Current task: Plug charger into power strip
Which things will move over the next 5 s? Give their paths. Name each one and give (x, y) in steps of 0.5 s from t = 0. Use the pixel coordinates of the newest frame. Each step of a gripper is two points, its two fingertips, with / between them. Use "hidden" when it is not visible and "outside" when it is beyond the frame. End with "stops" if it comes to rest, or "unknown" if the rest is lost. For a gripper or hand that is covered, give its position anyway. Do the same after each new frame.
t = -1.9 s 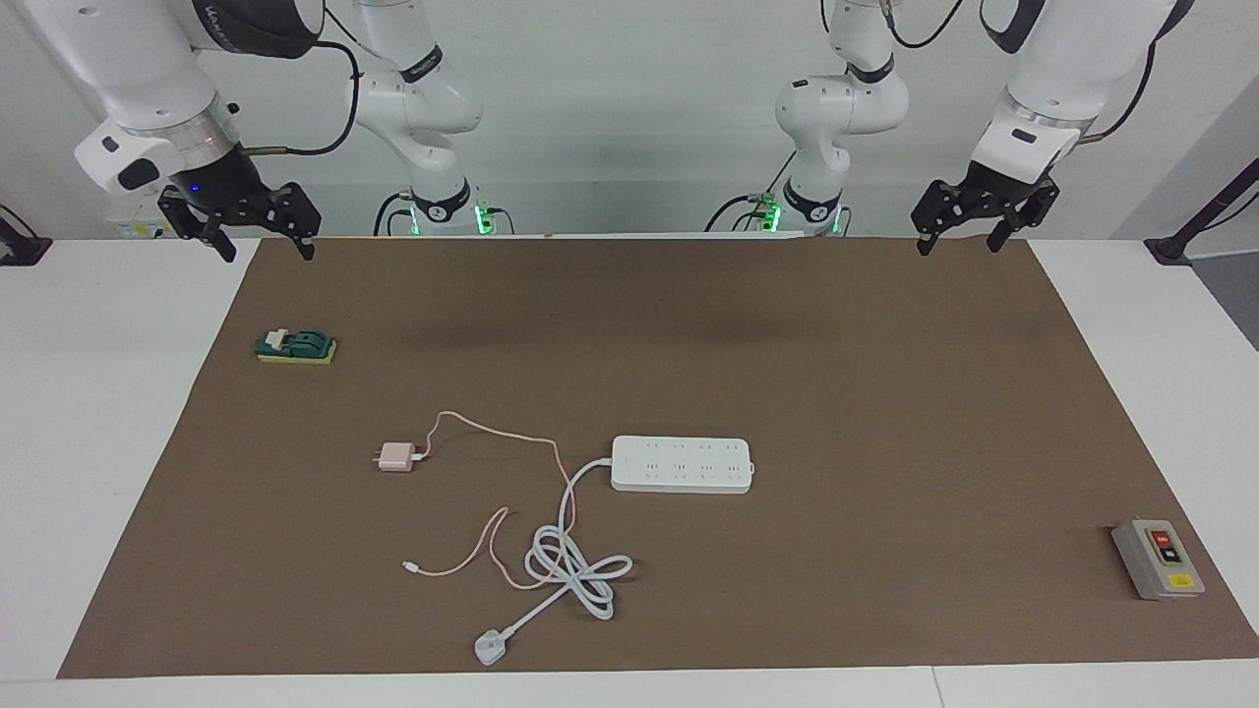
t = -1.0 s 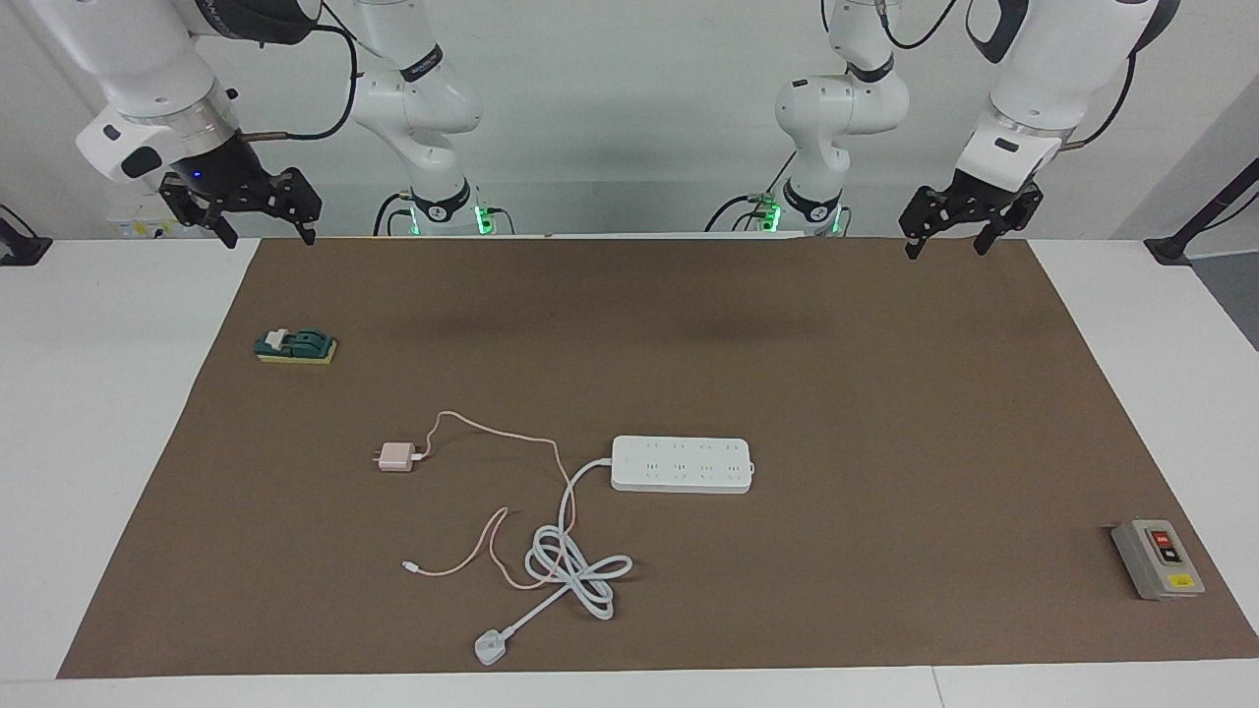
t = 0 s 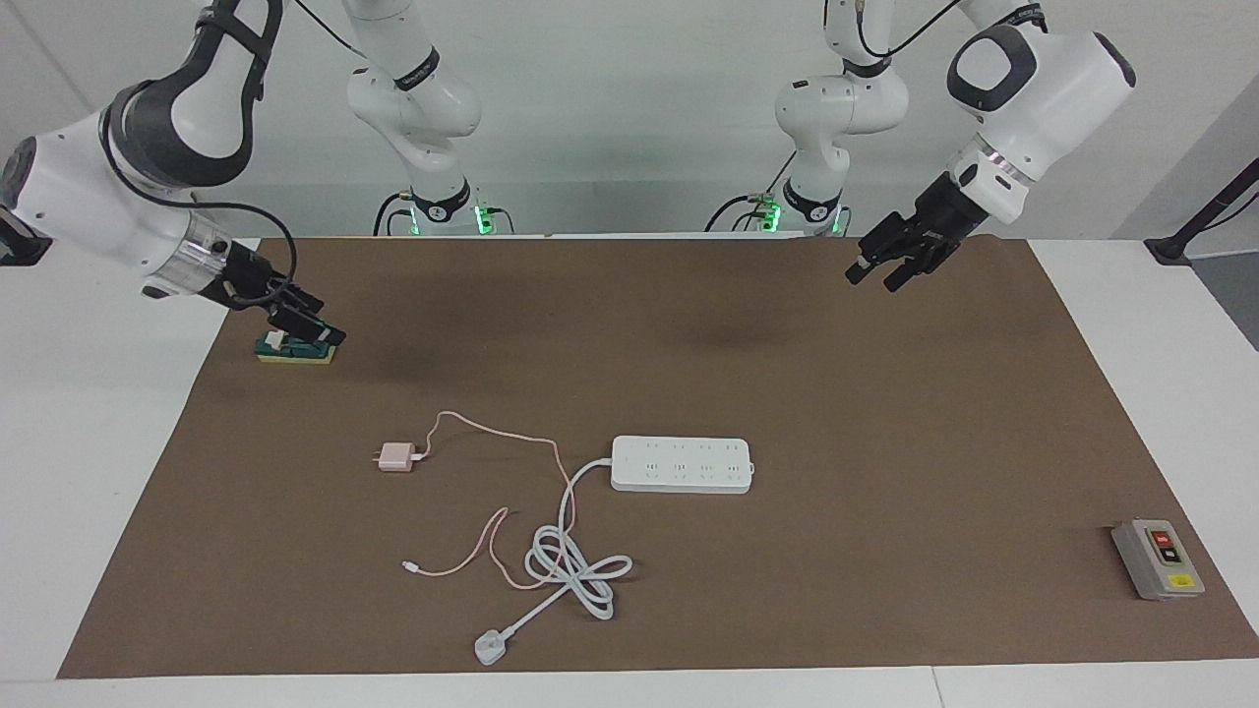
pink charger with cable: (397, 456) (397, 456) (397, 456) (397, 456) (397, 456) (398, 455) (399, 448) (402, 447) (443, 426) (505, 388) (554, 368)
robot's left gripper: (855, 278)/(890, 285) (820, 292)/(835, 316) (787, 313)/(787, 339) (746, 297)/(732, 324) (741, 293)/(725, 322) (722, 302)/(705, 327) (674, 330)/(658, 350) (658, 355)/(648, 385) stops
robot's right gripper: (319, 308)/(341, 336) (359, 352)/(363, 394) (384, 388)/(381, 434) (384, 406)/(377, 453) (392, 421)/(385, 467) (400, 430)/(392, 475) (408, 443)/(404, 467) (410, 442)/(406, 467) (454, 418)/(452, 444) (512, 383)/(514, 408) (557, 364)/(562, 389)

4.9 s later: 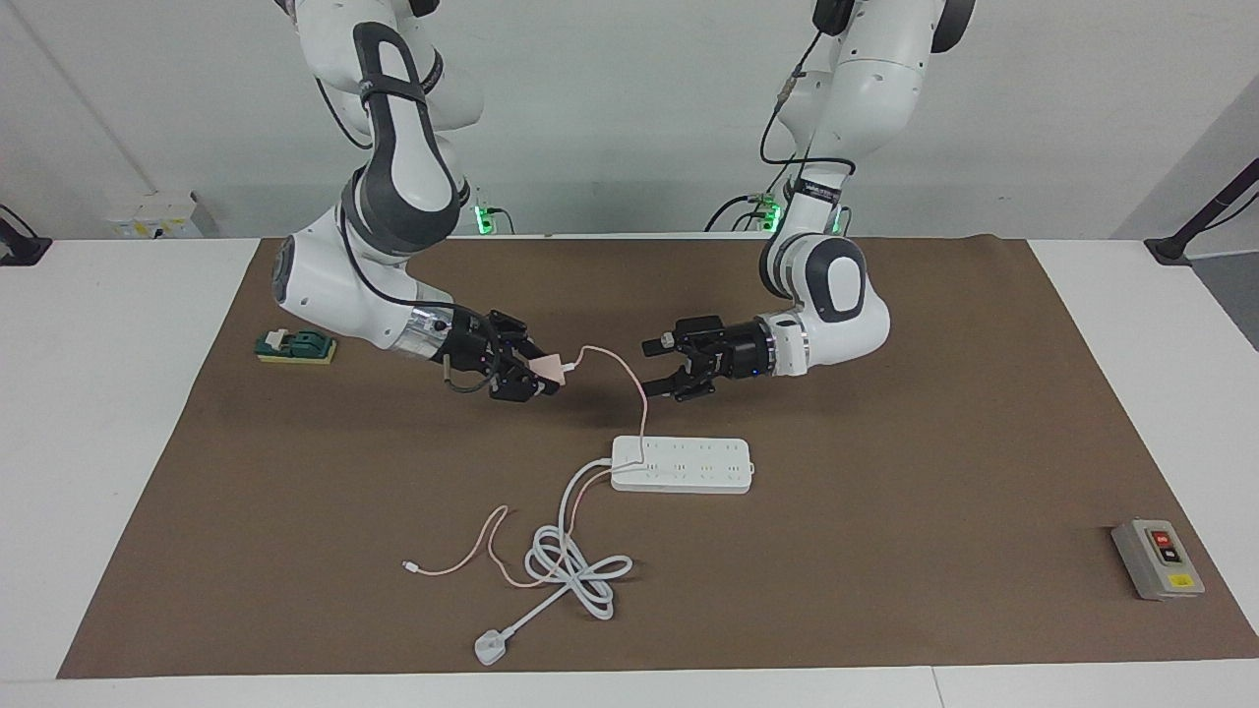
pink charger with cable: (547, 368) (597, 366) (626, 367) (637, 368) (641, 368) (641, 368) (646, 375) (663, 365) (735, 312) (804, 285) (852, 293)
robot's left gripper: (649, 351)/(647, 390) (652, 353)/(650, 391) (654, 355)/(652, 392) (650, 353)/(648, 390) (645, 360)/(644, 387) (643, 369)/(642, 382) (644, 369)/(643, 383) (664, 368)/(669, 381) (731, 316)/(742, 321) (807, 284)/(819, 281) (861, 303)/(870, 294)
robot's right gripper: (549, 365)/(555, 389) (602, 366)/(606, 391) (630, 365)/(634, 390) (640, 363)/(644, 388) (640, 363)/(645, 388) (641, 363)/(646, 387) (622, 359)/(624, 406) (565, 361)/(560, 410) (495, 324)/(506, 366) (442, 303)/(481, 326) (363, 318)/(428, 317)

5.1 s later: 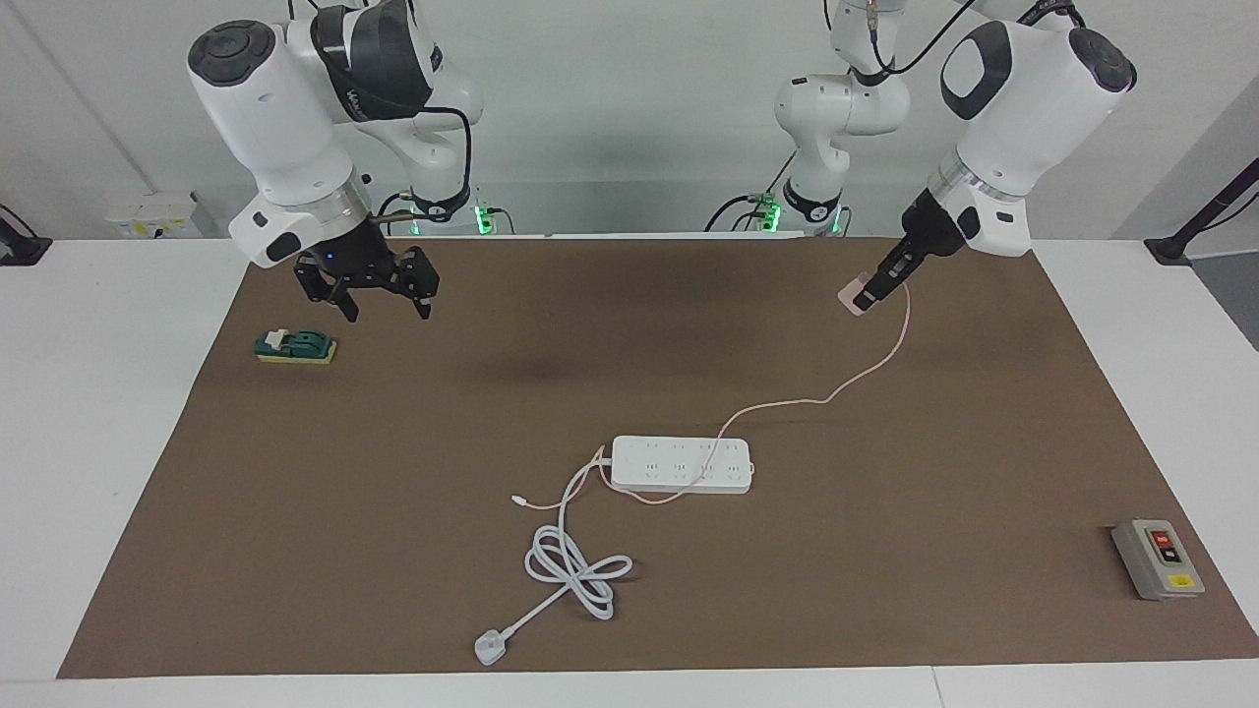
pink charger with cable: (858, 295) (848, 299) (848, 303) (852, 319) (911, 317) (1014, 302) (978, 342) (865, 362) (777, 376) (745, 409) (730, 415)
robot's left gripper: (862, 304)/(870, 294) (858, 309)/(858, 294) (860, 313)/(856, 297) (862, 329)/(857, 313) (926, 323)/(920, 307) (1028, 308)/(1022, 290) (993, 347)/(983, 330) (877, 372)/(868, 356) (784, 384)/(778, 368) (755, 419)/(751, 403) (737, 426)/(735, 410)
robot's right gripper: (354, 315)/(421, 312) (296, 264)/(369, 254) (277, 233)/(350, 224) stops

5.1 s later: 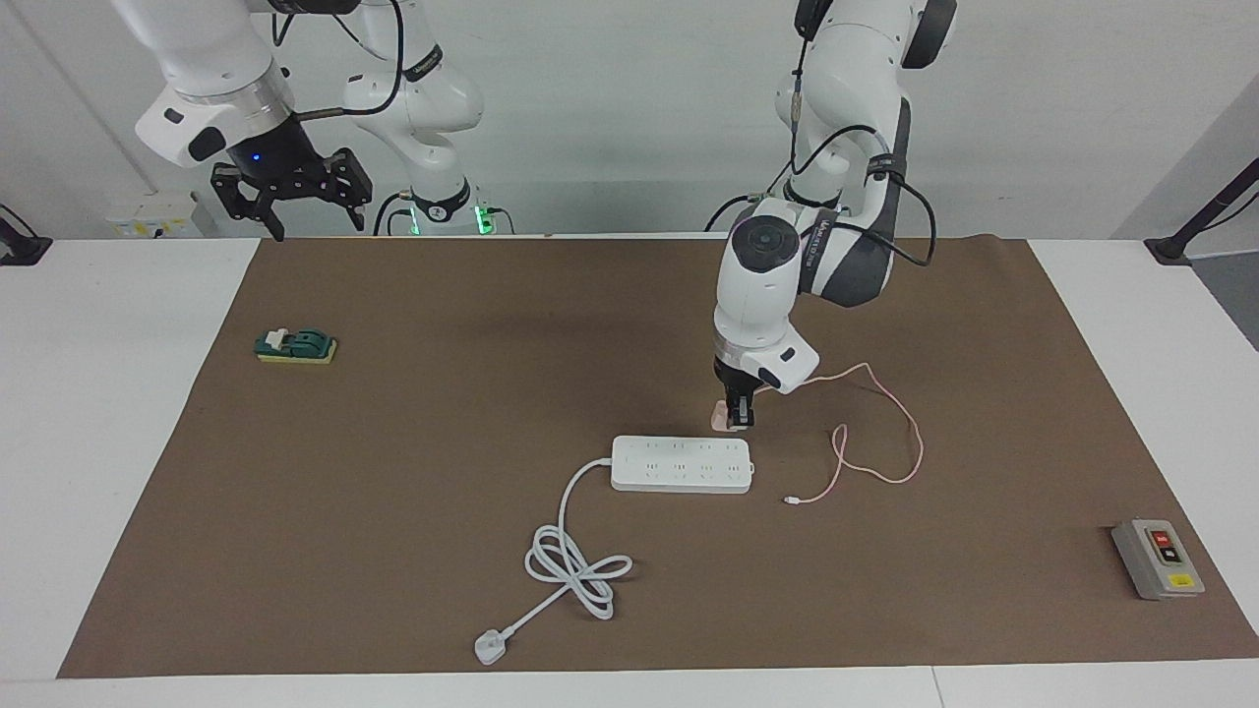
pink charger with cable: (726, 417) (733, 422) (753, 429) (745, 429) (736, 438) stops
robot's left gripper: (735, 426)/(733, 410) (742, 432)/(741, 416) (763, 439)/(761, 422) (755, 439)/(754, 423) (746, 448)/(745, 431) stops

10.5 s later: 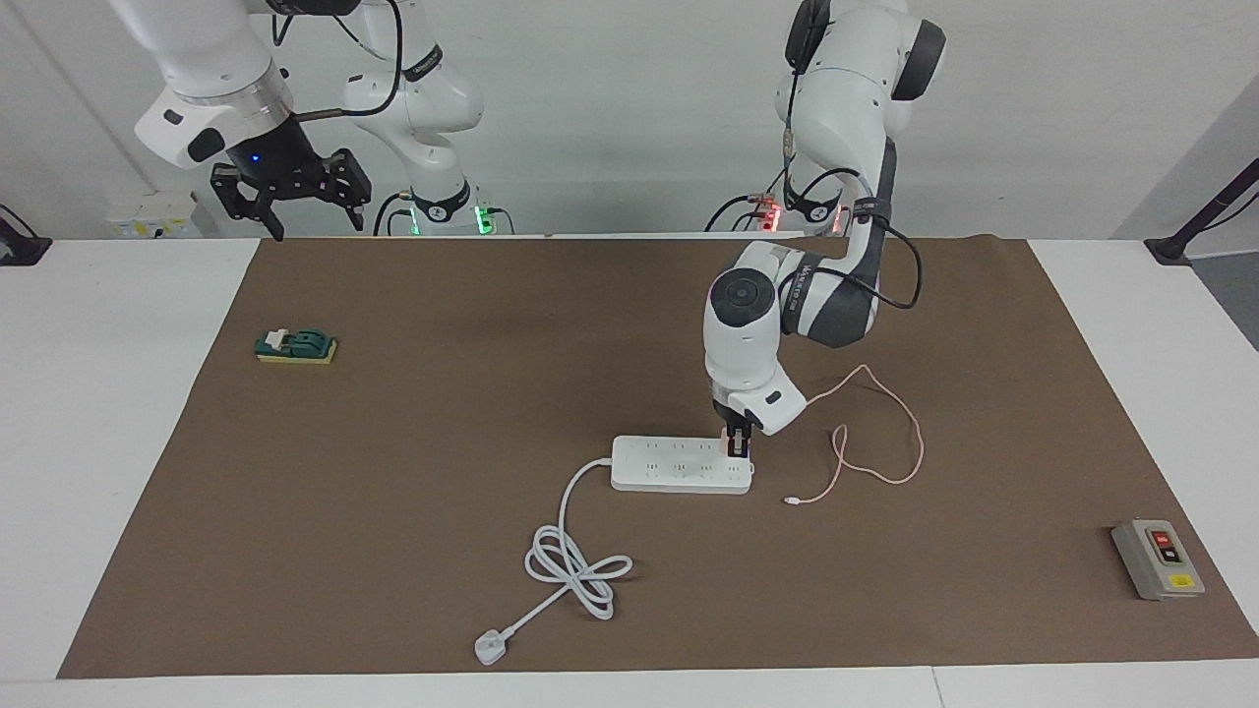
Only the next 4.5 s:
robot's left gripper: (739, 451)/(740, 435) (756, 468)/(756, 423) (774, 456)/(775, 404) (817, 405)/(825, 353) (914, 361)/(935, 316) (990, 347)/(1021, 309) (979, 312)/(1028, 291) (1001, 259)/(1054, 243) (1021, 246)/(1073, 230) (999, 247)/(1054, 233)

